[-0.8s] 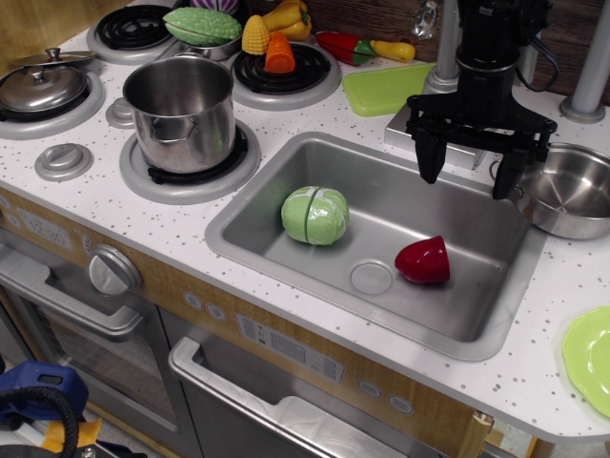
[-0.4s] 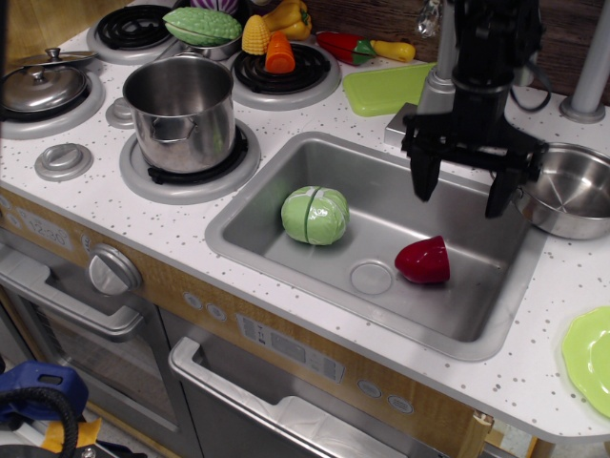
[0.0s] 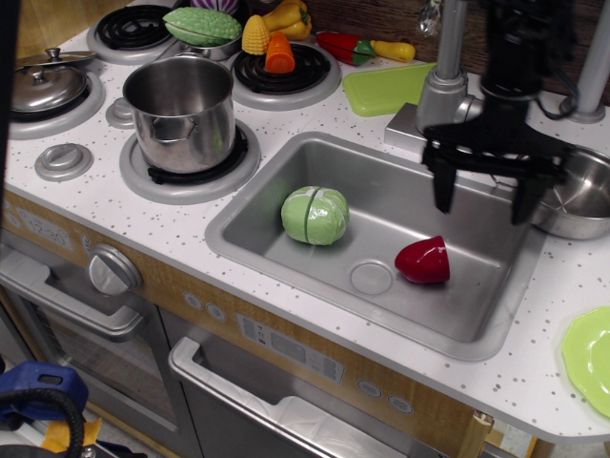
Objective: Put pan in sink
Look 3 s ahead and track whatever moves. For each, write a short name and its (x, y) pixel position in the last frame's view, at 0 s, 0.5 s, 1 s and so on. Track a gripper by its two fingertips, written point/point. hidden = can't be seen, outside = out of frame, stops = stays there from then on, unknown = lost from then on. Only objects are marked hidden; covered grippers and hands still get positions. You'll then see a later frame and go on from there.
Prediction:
shallow silver pan: (566, 190) (566, 190) (566, 190) (560, 191) (531, 198) (502, 204) (484, 208)
black robot gripper: (444, 212)/(518, 224) (482, 202)/(555, 203) (502, 206)/(573, 197) (493, 226)/(555, 211) (464, 225)/(512, 210) (435, 223)/(468, 208) (417, 222)/(441, 207)

